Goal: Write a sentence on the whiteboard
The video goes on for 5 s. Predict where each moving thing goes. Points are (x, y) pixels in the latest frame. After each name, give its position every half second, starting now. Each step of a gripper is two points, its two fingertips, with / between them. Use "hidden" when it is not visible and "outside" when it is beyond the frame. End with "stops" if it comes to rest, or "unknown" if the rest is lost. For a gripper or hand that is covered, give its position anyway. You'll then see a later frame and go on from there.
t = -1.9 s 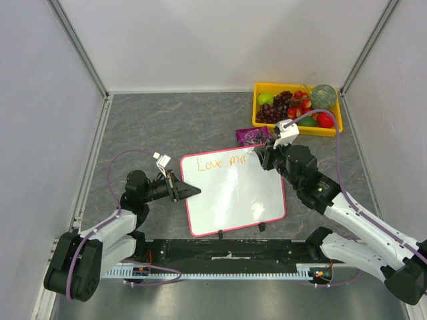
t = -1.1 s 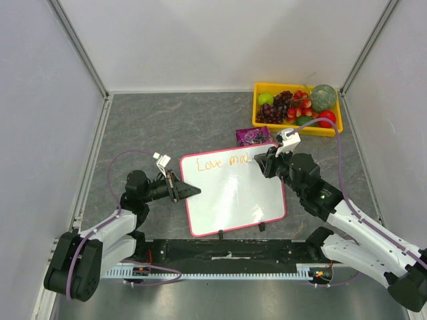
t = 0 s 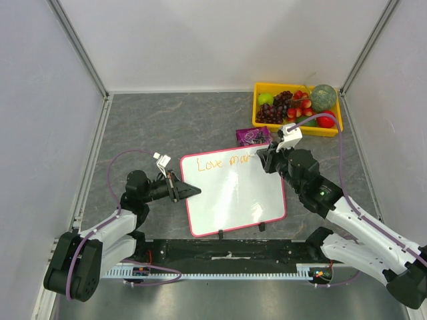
white marker pen: (259, 152) (259, 155) (260, 156) (261, 153) (261, 152) (262, 153) (263, 150) (262, 152) (263, 156) (266, 156) (269, 150)
robot's right gripper: (259, 150)/(261, 150) (258, 153)/(260, 152) (261, 155)/(263, 155) (262, 152)/(265, 151) (261, 151)/(263, 150) (262, 152)/(264, 151) (264, 148)/(266, 147) (261, 147)/(264, 147) (263, 155)/(265, 154) (266, 153)/(268, 153) (269, 148)/(272, 147)

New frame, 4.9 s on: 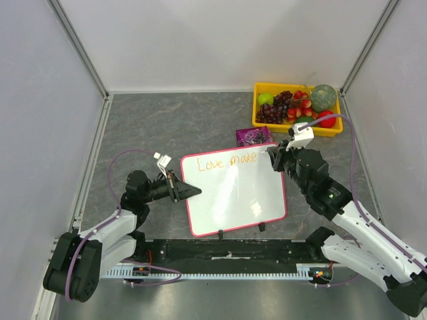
white marker pen: (269, 150) (268, 151) (268, 153) (268, 155) (269, 157) (276, 150) (275, 151) (268, 155) (256, 158) (242, 164) (226, 176)
robot's right gripper: (269, 148)/(272, 147) (268, 147)/(270, 147) (268, 151)/(270, 150) (268, 153)/(270, 153) (267, 154)/(269, 154) (278, 147)/(280, 147) (276, 149)/(278, 148) (269, 153)/(272, 153) (258, 155)/(260, 154) (242, 161)/(244, 160) (227, 174)/(229, 173)

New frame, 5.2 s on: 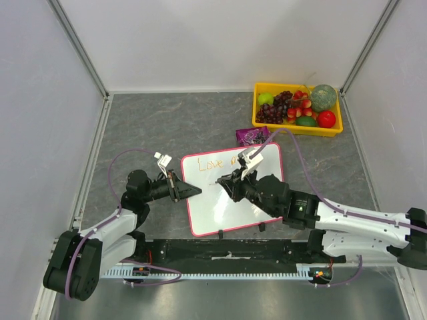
white marker pen: (220, 181) (217, 178) (215, 177) (214, 181) (213, 189) (215, 188) (218, 184) (219, 185) (219, 188) (220, 180) (220, 177)
robot's right gripper: (219, 178)/(221, 177) (215, 175)/(217, 174) (215, 175)/(217, 173) (214, 178)/(216, 177) (212, 187)/(214, 185) (215, 186)/(217, 185) (219, 181)/(221, 180) (219, 182)/(221, 181) (219, 187)/(221, 186) (220, 178)/(222, 177) (220, 176)/(222, 175)

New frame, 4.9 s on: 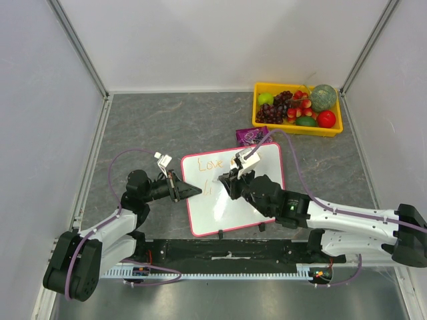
white marker pen: (220, 177) (223, 177) (229, 171) (226, 174) (223, 183) (223, 190) (223, 185) (222, 179) (224, 179) (230, 178) (231, 179)
robot's right gripper: (220, 176)/(222, 175) (222, 174)/(225, 173) (228, 169)/(231, 168) (226, 171)/(228, 170) (223, 180)/(225, 179) (223, 188)/(225, 186) (222, 180)/(224, 179) (222, 177)/(223, 176) (223, 177)/(225, 175) (228, 176)/(230, 174) (231, 177)/(233, 176)

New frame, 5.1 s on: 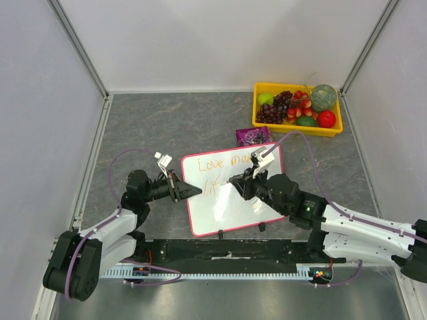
white marker pen: (231, 180) (230, 184) (232, 183) (233, 181) (231, 181) (231, 184) (235, 186) (240, 181) (245, 175) stops
robot's right gripper: (231, 178)/(232, 177) (229, 183)/(231, 182) (231, 181)/(233, 180) (233, 178)/(235, 177) (230, 178)/(232, 177) (229, 183)/(231, 182) (234, 184)/(236, 183) (240, 176)/(242, 175) (247, 172)/(249, 172) stops

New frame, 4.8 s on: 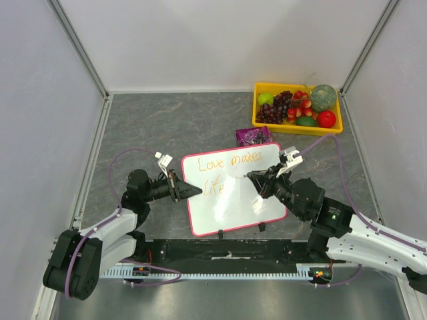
white marker pen: (248, 175) (248, 175) (248, 175) (245, 177) (242, 177) (243, 176) (243, 178) (244, 181) (244, 184) (244, 183) (245, 178)
robot's right gripper: (249, 173)/(251, 172) (249, 173)/(251, 172) (248, 173)/(250, 172) (245, 176)/(247, 175) (242, 175)/(244, 174) (243, 174)/(245, 173) (243, 176)/(245, 175) (244, 179)/(246, 178) (244, 183)/(246, 182) (244, 180)/(246, 179) (246, 176)/(248, 175)

